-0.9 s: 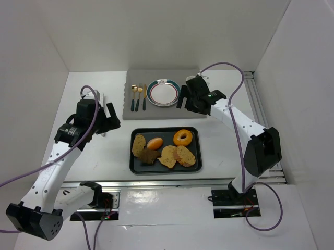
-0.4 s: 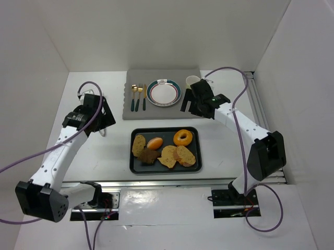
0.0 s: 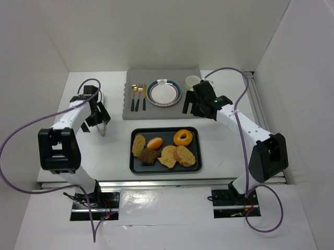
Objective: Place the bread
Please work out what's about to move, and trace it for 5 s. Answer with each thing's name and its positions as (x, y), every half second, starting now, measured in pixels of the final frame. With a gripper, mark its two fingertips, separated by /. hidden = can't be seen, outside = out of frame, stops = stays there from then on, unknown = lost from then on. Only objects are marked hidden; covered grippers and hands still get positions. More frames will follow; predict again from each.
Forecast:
metal tongs: (98, 113) (98, 113) (98, 111) (121, 99) (149, 119) (164, 133) (167, 136) (167, 137) (163, 133) (152, 108) (147, 95)
orange bagel: (183, 137) (183, 137) (183, 137) (183, 137) (183, 137) (183, 137) (183, 137) (182, 137) (182, 131) (171, 102) (165, 90)
robot's left gripper: (90, 131)/(105, 124) (93, 123)/(107, 117) (98, 117)/(102, 115) (120, 95)/(121, 95) (151, 130)/(157, 131) (159, 136)/(168, 139) (159, 136)/(168, 139) (162, 140)/(170, 143) (163, 137)/(167, 139) (145, 109)/(149, 109) (151, 97)/(156, 97)
robot's right gripper: (185, 111)/(202, 114) (185, 112)/(202, 116) (188, 111)/(205, 115) (191, 109)/(208, 114) (212, 97)/(230, 105) (214, 98)/(232, 106) (215, 100)/(232, 108) (214, 102)/(231, 110) stops

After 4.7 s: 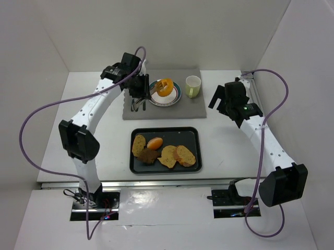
metal tongs: (147, 95) (148, 94) (148, 93) (146, 138) (146, 144) (147, 143) (148, 121) (147, 92) (151, 92) (144, 94) (125, 106)
orange bagel: (165, 87) (166, 91) (166, 96) stops
small oval bun: (154, 143) (154, 143) (154, 143) (154, 143) (155, 143) (157, 137) (157, 112) (152, 84) (156, 91) stops
robot's left gripper: (146, 99)/(151, 99) (149, 100)/(157, 100) (143, 95)/(152, 96) (138, 140)/(148, 143) (138, 145)/(148, 150) (138, 151)/(147, 155) (143, 124)/(150, 125) (147, 97)/(153, 97) (146, 98)/(156, 98) (135, 94)/(147, 93) (119, 116)/(131, 115)
robot's right gripper: (213, 104)/(230, 111) (212, 104)/(230, 111) (210, 104)/(228, 111) (209, 104)/(226, 112) (210, 103)/(226, 110) (209, 104)/(225, 111) (206, 106)/(223, 113) stops

